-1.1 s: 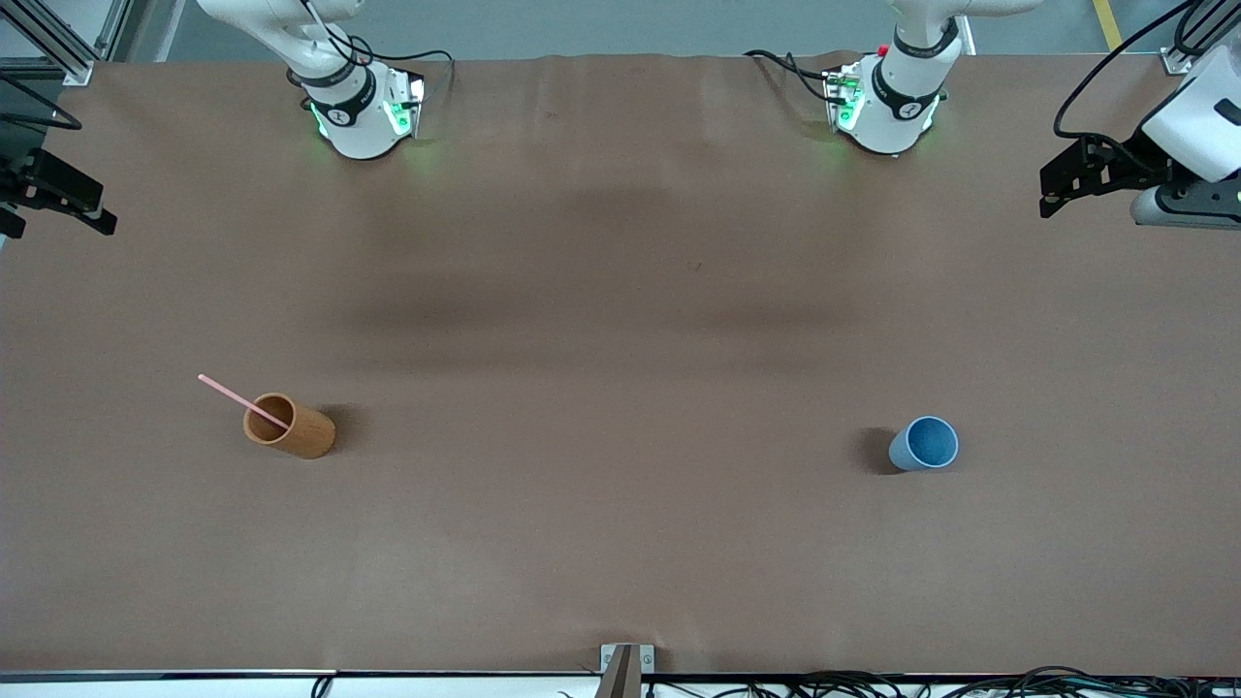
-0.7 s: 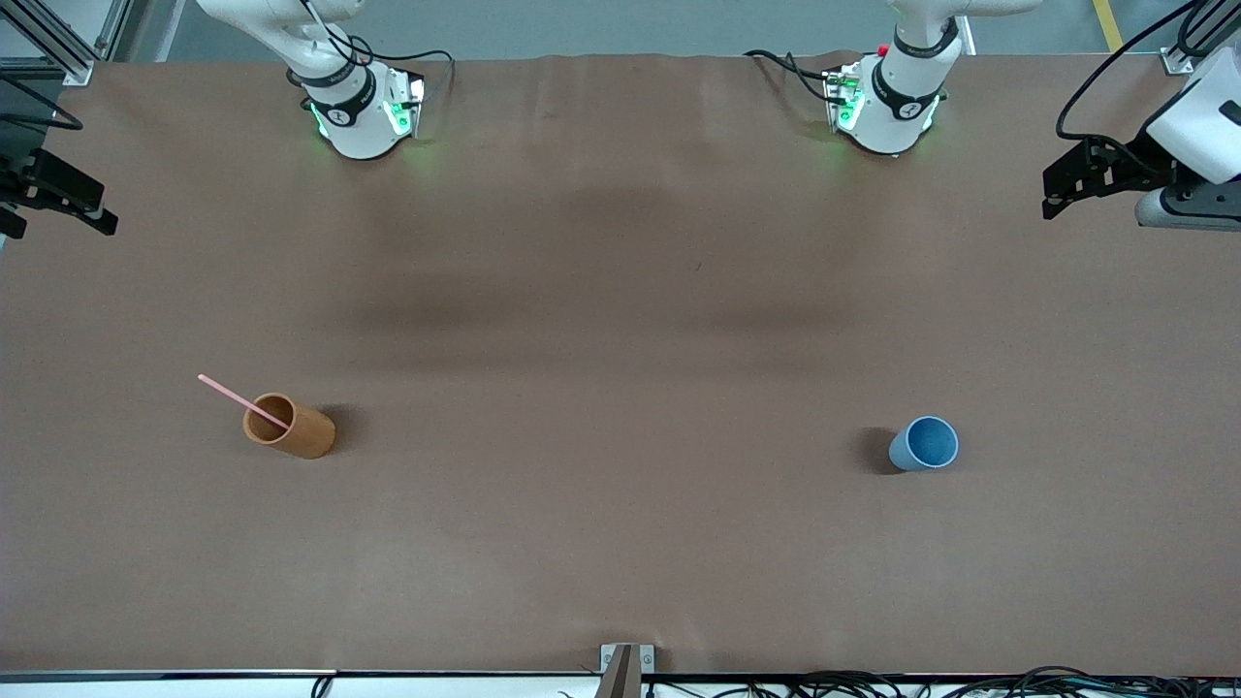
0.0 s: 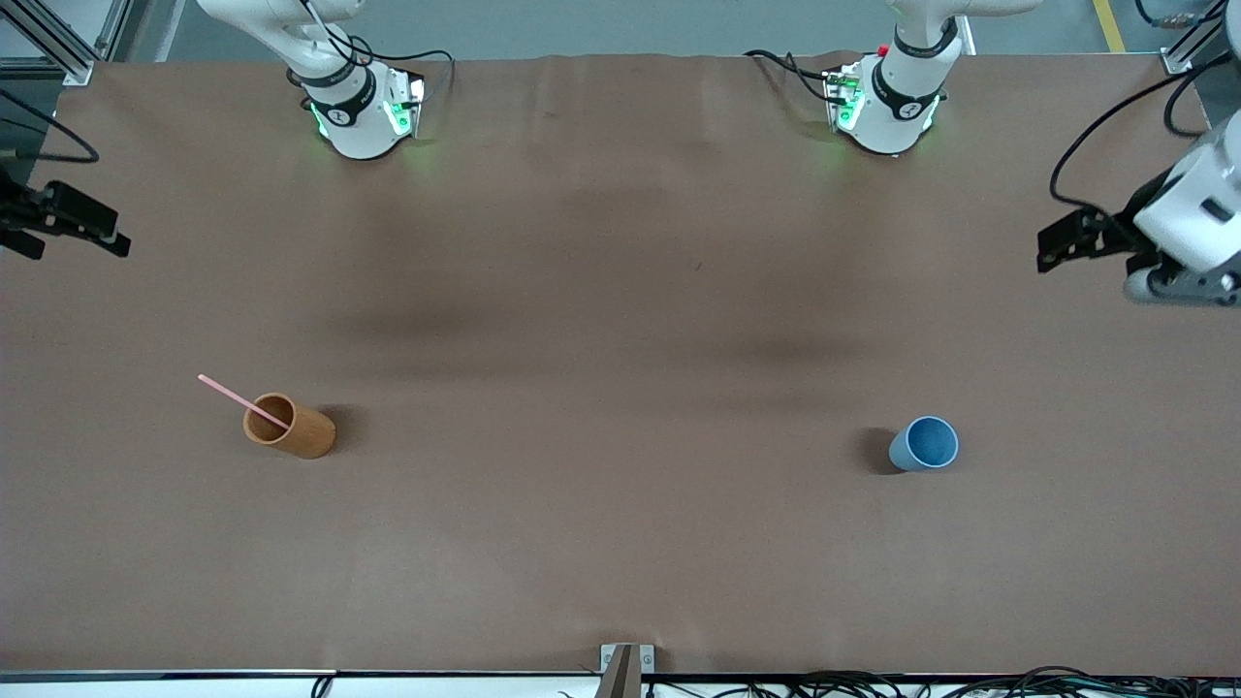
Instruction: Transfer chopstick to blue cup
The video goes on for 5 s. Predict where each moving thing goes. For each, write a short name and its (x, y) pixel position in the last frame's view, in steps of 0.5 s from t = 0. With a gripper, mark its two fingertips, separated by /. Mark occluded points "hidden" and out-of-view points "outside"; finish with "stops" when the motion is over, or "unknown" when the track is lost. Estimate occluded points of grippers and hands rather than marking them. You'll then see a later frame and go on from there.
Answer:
pink chopstick: (256, 409) (256, 409) (256, 409) (256, 409) (256, 409) (255, 409) (254, 409) (249, 413) (231, 409) (217, 390) (303, 369)
blue cup: (923, 444) (923, 444) (923, 444) (923, 444) (921, 450) (866, 444) (733, 399) (652, 364) (613, 345) hidden (620, 339)
robot's left gripper: (1042, 269)/(1123, 273) (992, 377)/(1060, 381) (949, 431)/(1008, 433) (940, 446)/(979, 448) (944, 451)/(951, 451) (910, 455)/(913, 456) (750, 395)/(753, 395) (655, 351)/(658, 350) (631, 331)/(634, 330) (626, 337)/(641, 333) (628, 345)/(684, 328)
robot's right gripper: (47, 254)/(125, 251) (96, 307)/(144, 304) (133, 356)/(171, 354) (167, 376)/(196, 374) (197, 378)/(217, 377) (207, 377)/(222, 377) (213, 378)/(218, 377) (199, 387)/(202, 387) (189, 377)/(192, 377) (138, 359)/(143, 358) (236, 344)/(243, 344)

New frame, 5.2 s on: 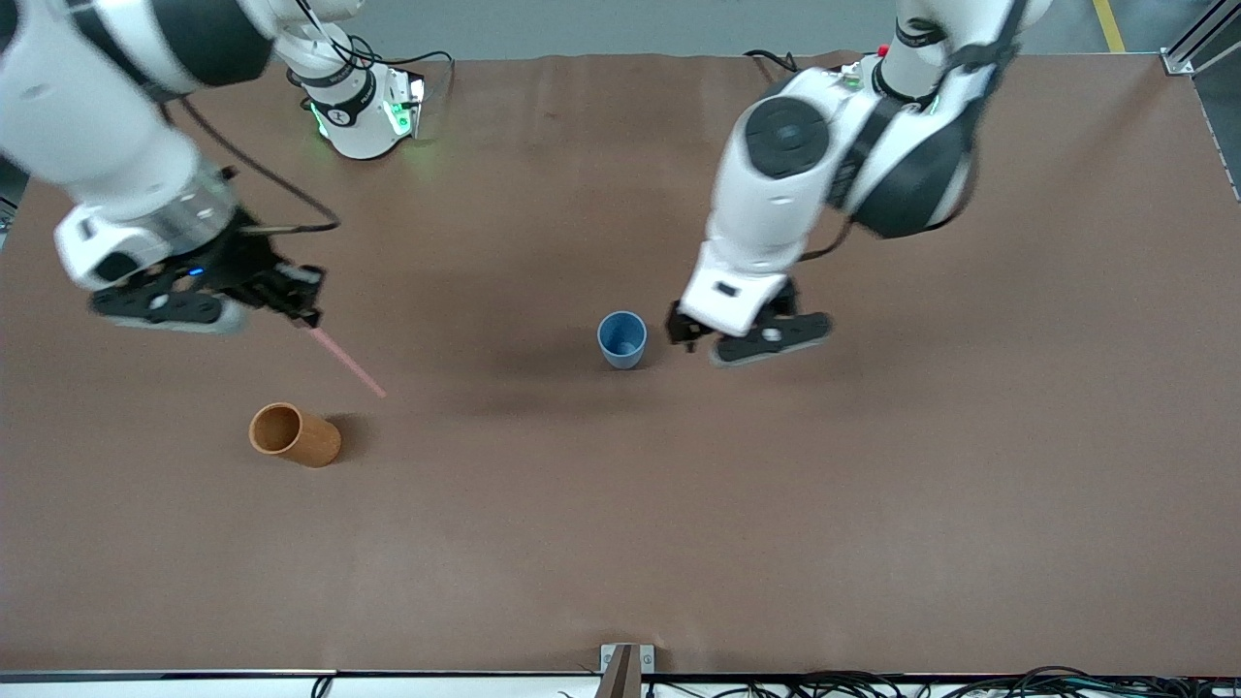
pink chopstick: (343, 359) (511, 306) (606, 292) (620, 305) (620, 317) (613, 332) (601, 349) stops
robot's left gripper: (690, 345)/(754, 329) (908, 323)/(987, 313) (1009, 275)/(1096, 272) (1046, 221)/(1135, 224) (1031, 213)/(1118, 218) (1032, 211)/(1119, 215) (1044, 212)/(1131, 216) stops
robot's right gripper: (308, 319)/(315, 320) (514, 245)/(521, 246) (606, 253)/(612, 254) (614, 265)/(620, 266) (610, 280)/(616, 280) (596, 303)/(628, 307) (509, 309)/(576, 313) (203, 290)/(286, 299) (60, 256)/(143, 272) outside/(81, 231) outside/(84, 218)

